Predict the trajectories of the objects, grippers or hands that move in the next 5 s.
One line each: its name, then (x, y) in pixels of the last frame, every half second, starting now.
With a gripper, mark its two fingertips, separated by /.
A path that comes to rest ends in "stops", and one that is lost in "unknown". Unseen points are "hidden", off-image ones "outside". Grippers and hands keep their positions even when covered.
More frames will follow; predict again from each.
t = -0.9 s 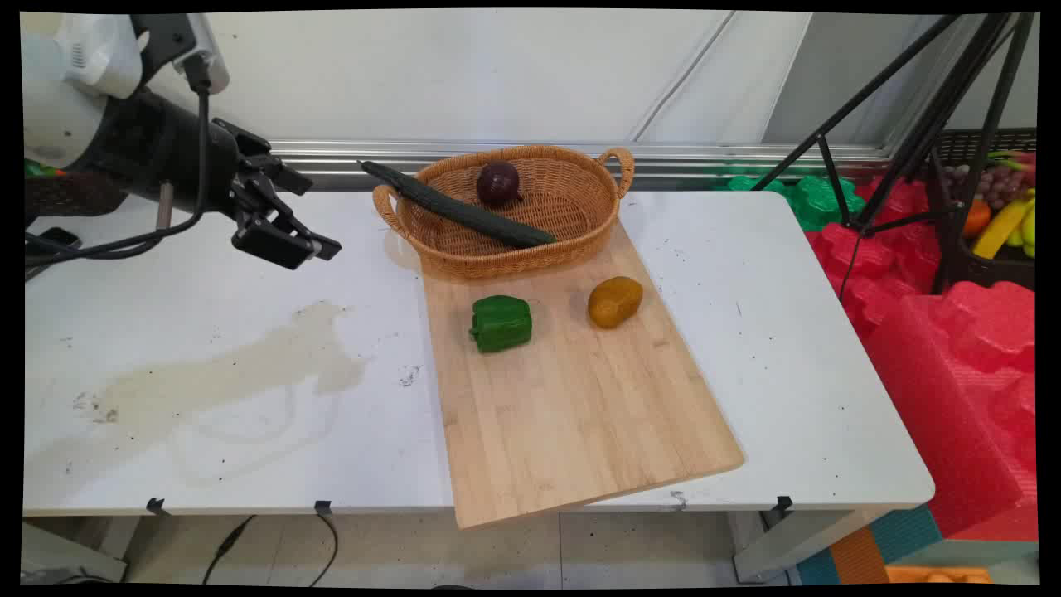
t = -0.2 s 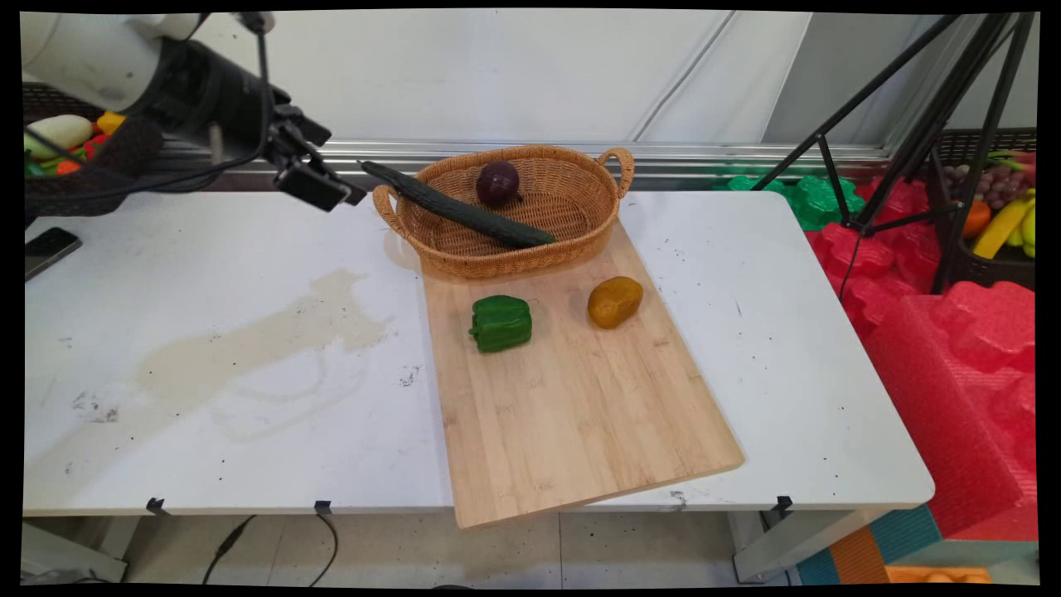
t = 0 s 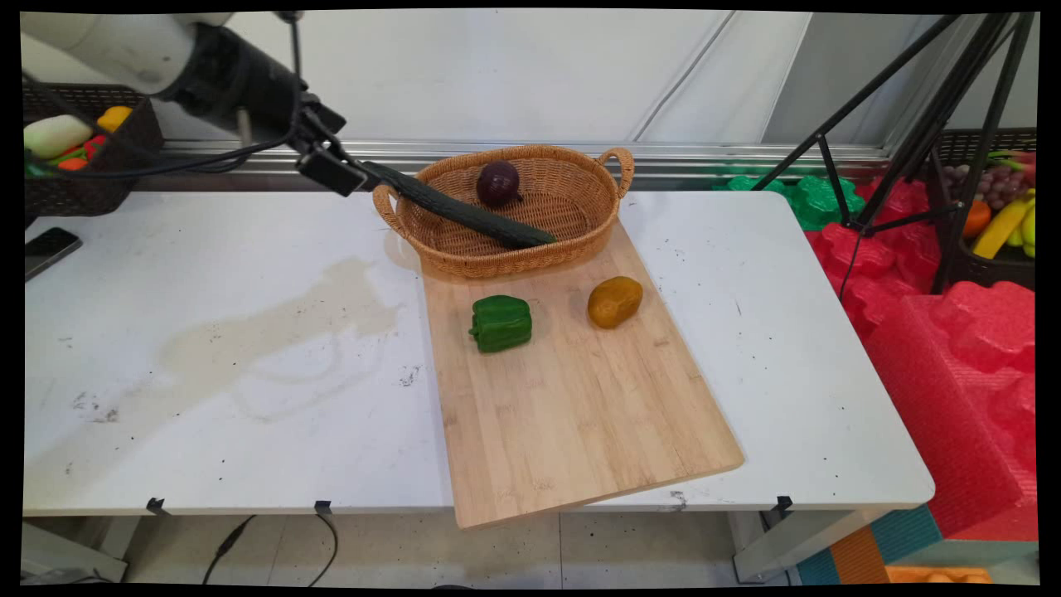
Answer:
dark green cucumber: (459, 211) (459, 211) (459, 211) (459, 211) (459, 211) (465, 201) (481, 173) (514, 178) (560, 250) (595, 316) (621, 339)
black two-finger gripper: (375, 184)/(343, 124) (417, 178)/(395, 125) (451, 206)/(444, 164) (454, 214)/(454, 180) (457, 222)/(463, 197) (463, 219)/(474, 198) (476, 194)/(488, 171) (507, 201)/(521, 173) (553, 274)/(566, 242) (587, 343)/(602, 309) (610, 365)/(627, 332)

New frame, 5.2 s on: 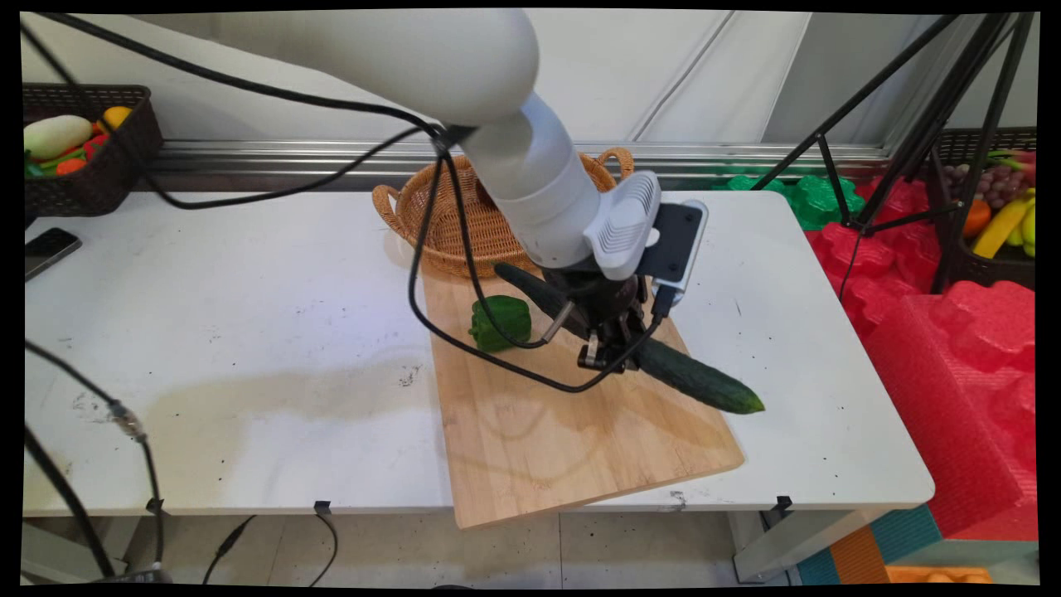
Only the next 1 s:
dark green cucumber: (628, 345) (630, 359) (626, 370)
black two-finger gripper: (617, 368)/(635, 337) (620, 379)/(640, 351) (616, 389)/(636, 362)

